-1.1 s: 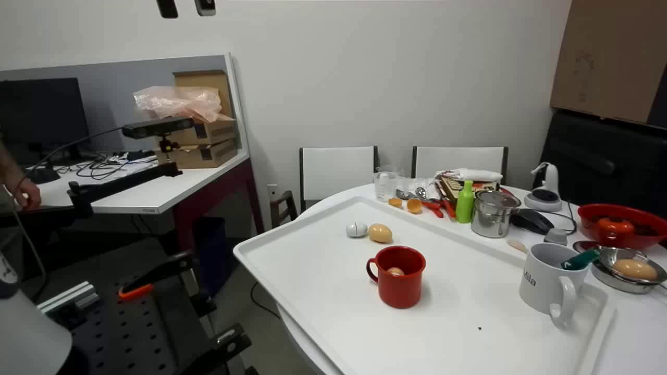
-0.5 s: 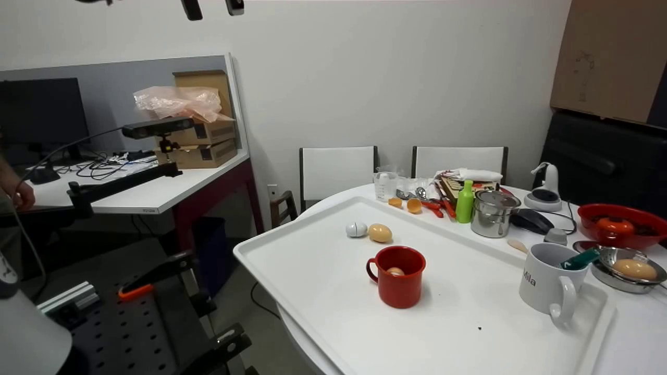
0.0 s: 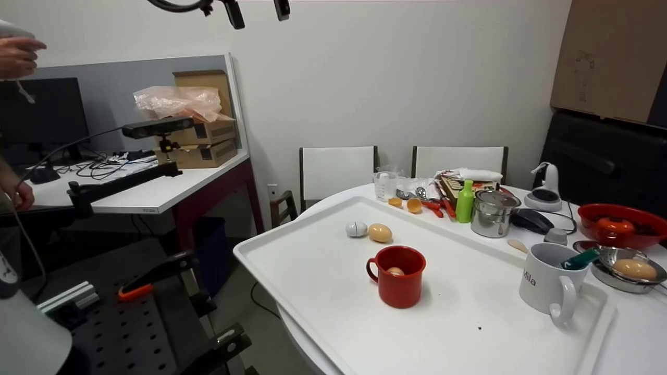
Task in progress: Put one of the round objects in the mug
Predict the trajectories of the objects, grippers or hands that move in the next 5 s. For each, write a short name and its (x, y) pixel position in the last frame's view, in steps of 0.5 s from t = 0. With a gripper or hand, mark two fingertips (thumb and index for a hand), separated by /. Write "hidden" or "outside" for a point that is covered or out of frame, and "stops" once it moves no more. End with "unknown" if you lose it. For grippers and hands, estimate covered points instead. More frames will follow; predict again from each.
human hand on the left: (33, 41)/(46, 46) (43, 52)/(64, 68) outside (16, 65)/(39, 70) outside outside outside outside outside outside outside
gripper: (285, 20)/(244, 29) (332, 76)/(294, 81) (350, 88)/(315, 89) (349, 104)/(322, 101) (370, 136)/(351, 131) (403, 152)/(386, 149) (401, 154)/(385, 150) (387, 174)/(380, 165) (387, 197)/(386, 184) (385, 201)/(388, 187) (385, 228)/(397, 212)

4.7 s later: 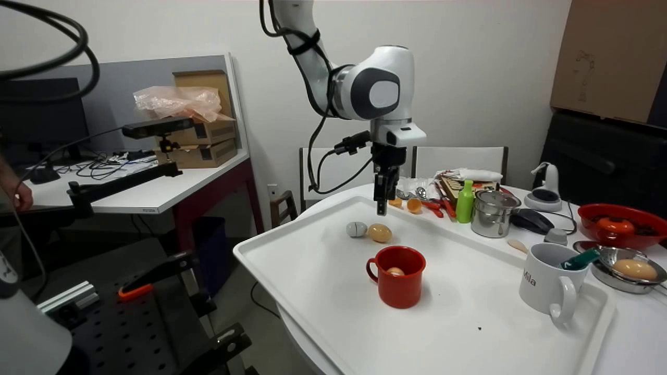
brown egg: (379, 233) (379, 233) (379, 233) (379, 233) (379, 233) (381, 233) (391, 225) (408, 212) (417, 210) (418, 216) (417, 223)
gripper: (383, 215)/(391, 200) (384, 234)/(397, 219) (377, 243)/(391, 228) (377, 242)/(392, 228) (370, 241)/(386, 227) (371, 240)/(380, 233) (377, 237)/(385, 230) (399, 217)/(408, 209) (409, 221)/(421, 213) (410, 228)/(426, 222) (404, 233)/(423, 228)

